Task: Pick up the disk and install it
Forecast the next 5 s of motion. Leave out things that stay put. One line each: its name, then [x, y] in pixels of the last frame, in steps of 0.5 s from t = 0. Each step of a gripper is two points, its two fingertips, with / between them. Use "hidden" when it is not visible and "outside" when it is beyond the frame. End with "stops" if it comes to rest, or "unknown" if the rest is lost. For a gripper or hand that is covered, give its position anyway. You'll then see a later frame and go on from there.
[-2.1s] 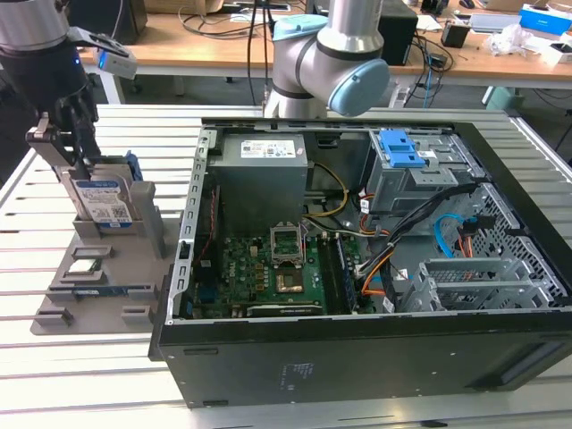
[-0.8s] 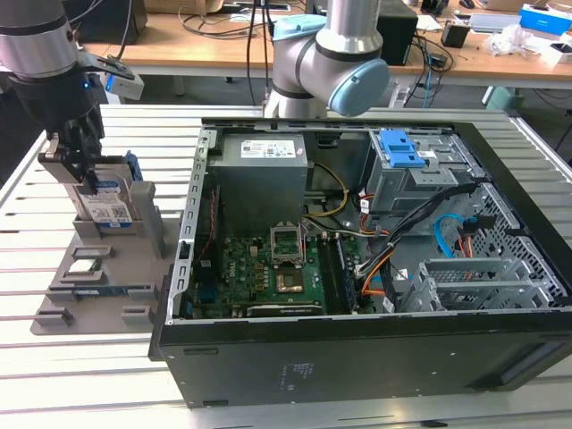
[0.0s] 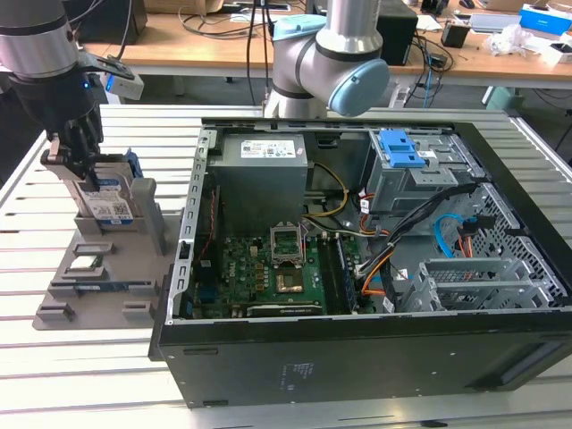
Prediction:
hard disk in blue caddy: [109, 193] [109, 193] [109, 193] [108, 191] [107, 189] [106, 187] [103, 182] [101, 178] [100, 174] [97, 169] [95, 164]
black two-finger gripper: [90, 189]/[94, 181] [90, 189]/[94, 181] [90, 189]/[94, 181] [89, 187]/[93, 179] [88, 186]/[92, 177] [87, 184]/[91, 176] [85, 178]/[88, 170] [83, 174]/[86, 166] [81, 170]/[84, 162] [78, 165]/[82, 157] [76, 159]/[79, 151]

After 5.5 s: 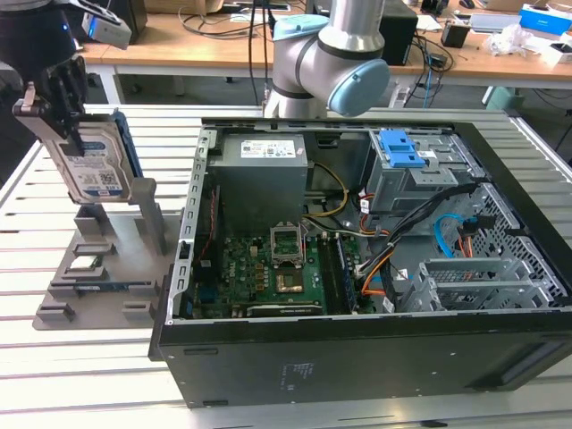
hard disk in blue caddy: [93, 158] [91, 154] [89, 149] [87, 143] [86, 138] [84, 133] [81, 125] [78, 117] [74, 109] [70, 99] [67, 89]
black two-finger gripper: [73, 154]/[77, 146] [71, 149]/[75, 141] [68, 144]/[73, 136] [66, 138]/[71, 130] [64, 133]/[68, 124] [61, 127]/[65, 119] [58, 119]/[62, 111] [54, 110]/[58, 102] [50, 101]/[55, 94] [45, 91]/[50, 84] [40, 80]/[45, 73]

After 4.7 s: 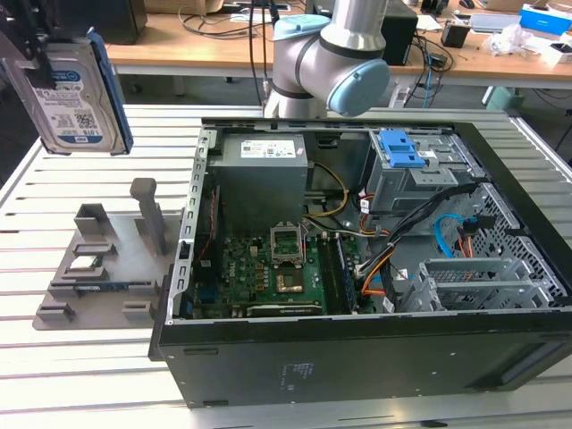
hard disk in blue caddy: [69, 96] [65, 85] [61, 75] [57, 64] [54, 54] [62, 54] [70, 54] [91, 54] [131, 54] [159, 55] [185, 56]
black two-finger gripper: [43, 87]/[48, 80] [38, 75]/[43, 68] [33, 63]/[38, 56] [28, 51]/[34, 45] [22, 39]/[29, 33] [32, 40]/[38, 33] [42, 40]/[47, 34] [65, 41]/[70, 34] [111, 42]/[114, 36] [141, 42]/[144, 36] [168, 43]/[171, 37]

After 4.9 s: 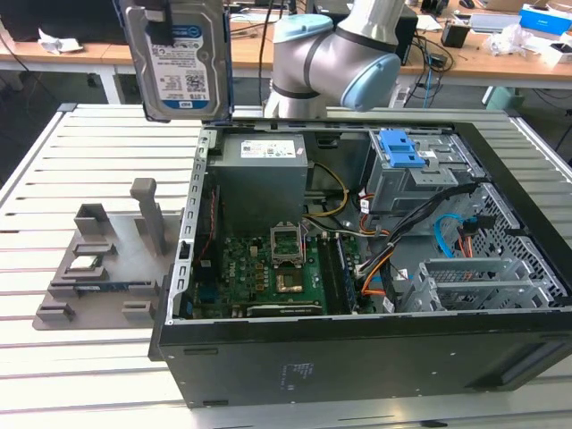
hard disk in blue caddy: [179, 55] [209, 56] [240, 57] [269, 57] [299, 58] [327, 59] [356, 60] [385, 60] [410, 61] [430, 62] [441, 62]
black two-finger gripper: [162, 43]/[164, 37] [194, 44]/[196, 37] [226, 45]/[228, 38] [258, 46]/[259, 39] [290, 46]/[290, 39] [320, 47]/[319, 40] [350, 48]/[348, 41] [379, 49]/[377, 42] [405, 50]/[402, 42] [426, 50]/[422, 43] [437, 51]/[433, 44]

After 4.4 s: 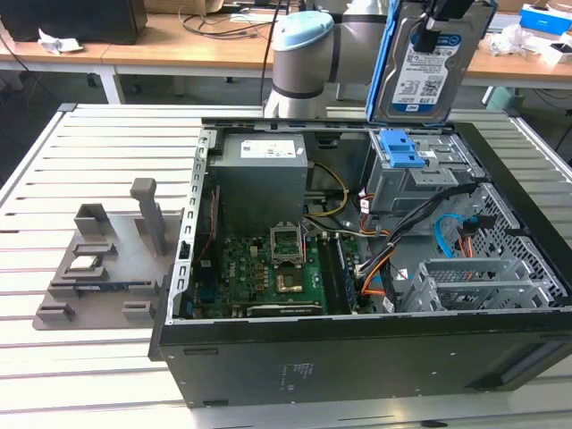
hard disk in blue caddy: [428, 62] [439, 62] [447, 64] [451, 68] [457, 75] [463, 82] [469, 88] [475, 94] [481, 102] [488, 111] [494, 120]
black two-finger gripper: [424, 50]/[420, 43] [435, 51]/[431, 43] [444, 53]/[440, 46] [449, 58]/[444, 51] [455, 65]/[450, 58] [461, 73]/[457, 65] [467, 80]/[463, 72] [473, 86]/[468, 78] [479, 95]/[475, 87] [486, 104]/[481, 96] [494, 112]/[488, 103]

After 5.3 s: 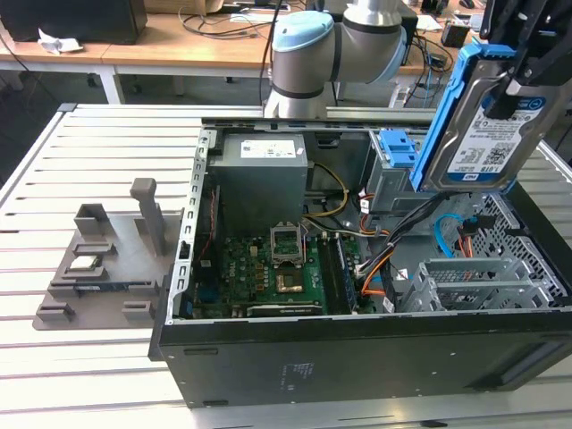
hard disk in blue caddy: [497, 123] [509, 137] [520, 151] [530, 166] [540, 180] [555, 208] [568, 235] [568, 240] [553, 231] [538, 224] [521, 217]
black two-finger gripper: [498, 116]/[492, 107] [510, 132]/[504, 122] [523, 148]/[517, 138] [537, 164]/[530, 154] [551, 181]/[543, 169] outside outside outside [566, 234]/[557, 223] [554, 229]/[546, 218] [535, 221]/[528, 210]

